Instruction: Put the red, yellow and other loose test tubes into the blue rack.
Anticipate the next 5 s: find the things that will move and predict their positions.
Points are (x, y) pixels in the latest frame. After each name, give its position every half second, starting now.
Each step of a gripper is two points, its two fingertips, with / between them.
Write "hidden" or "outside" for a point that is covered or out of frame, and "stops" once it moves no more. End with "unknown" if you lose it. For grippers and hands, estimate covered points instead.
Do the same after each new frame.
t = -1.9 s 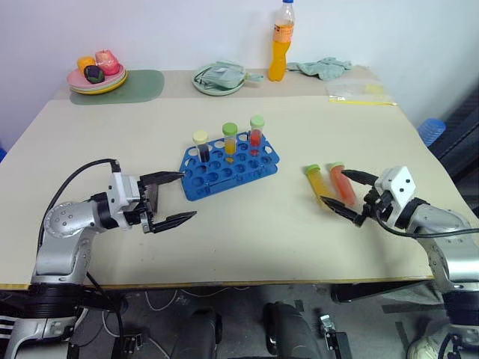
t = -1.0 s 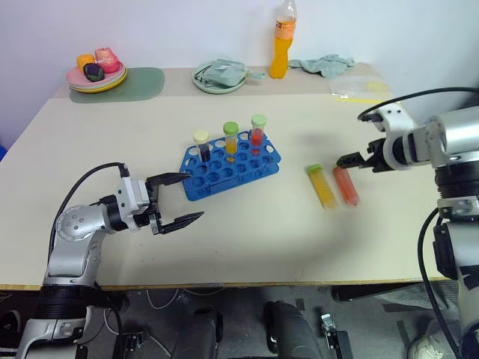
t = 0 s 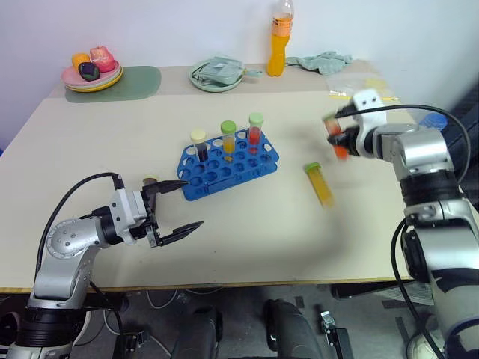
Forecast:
red test tube with green cap: (336, 138) (273, 129) (260, 138) (256, 142) (260, 150) stops
yellow test tube with green cap: (320, 185) hidden (315, 183) (313, 182) (314, 183) (314, 183) (317, 184) (311, 179) (279, 157) (241, 148) (229, 148)
left gripper: (189, 182)/(204, 221) (184, 170)/(198, 209) (182, 169)/(195, 208) (180, 168)/(193, 207) (180, 171)/(195, 210) (190, 175)/(203, 214) (192, 179)/(207, 218) (190, 179)/(207, 218) (187, 174)/(204, 212) (183, 166)/(200, 204) (180, 165)/(197, 203)
right gripper: (327, 140)/(338, 135) (263, 128)/(282, 124) (252, 136)/(267, 132) (248, 142)/(263, 138) (252, 133)/(281, 112) (299, 178)/(325, 167) (301, 188)/(325, 177) (302, 184)/(313, 174) (272, 162)/(282, 156) (232, 154)/(248, 150) (220, 152)/(237, 148)

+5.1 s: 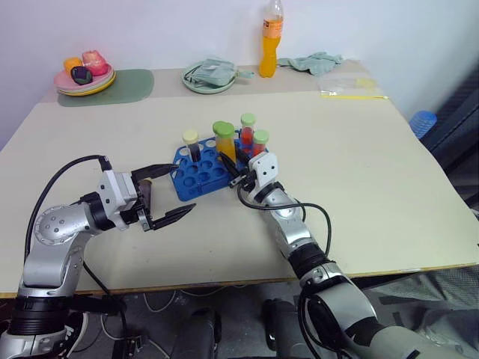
yellow test tube with green cap: (228, 149) (228, 147) (232, 147) (230, 149) (230, 149) (231, 150) (232, 155) (234, 159) stops
left gripper: (180, 165)/(196, 203) (180, 165)/(198, 203) (180, 165)/(198, 203) (181, 165)/(198, 203) (181, 165)/(199, 203) (175, 164)/(194, 201) (147, 162)/(171, 191) (119, 159)/(147, 181) (140, 180)/(150, 187) (143, 189)/(154, 193) (138, 195)/(154, 193)
right gripper: (219, 152)/(236, 148) (221, 150)/(237, 147) (224, 151)/(240, 148) (222, 152)/(238, 149) (222, 152)/(239, 149) (225, 156)/(241, 150) (239, 175)/(254, 153) (254, 194)/(268, 156) (245, 206)/(253, 164) stops

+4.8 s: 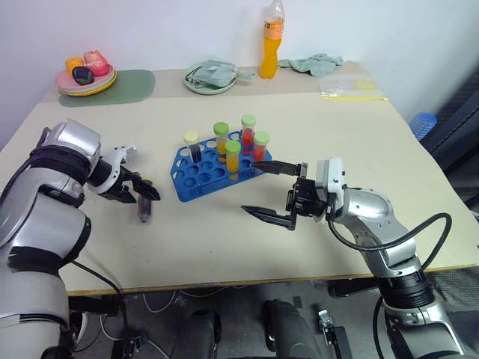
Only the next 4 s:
dark test tube with cream cap: (145, 201) (137, 184) (157, 144) (210, 150) (213, 159) (213, 160) (211, 166) (210, 170) (210, 170)
left gripper: (139, 200)/(160, 199) (137, 186)/(144, 184) (152, 140)/(167, 148) (206, 147)/(218, 154) (209, 156)/(220, 165) (208, 157)/(220, 166) (199, 158)/(220, 173) (162, 172)/(186, 197) (146, 184)/(166, 214)
right gripper: (241, 206)/(250, 164) (242, 206)/(254, 166) (256, 188)/(274, 153) (256, 177)/(275, 143) (257, 175)/(278, 141) (257, 174)/(278, 140) (258, 175)/(279, 142) (277, 192)/(296, 160) (297, 199)/(315, 168)

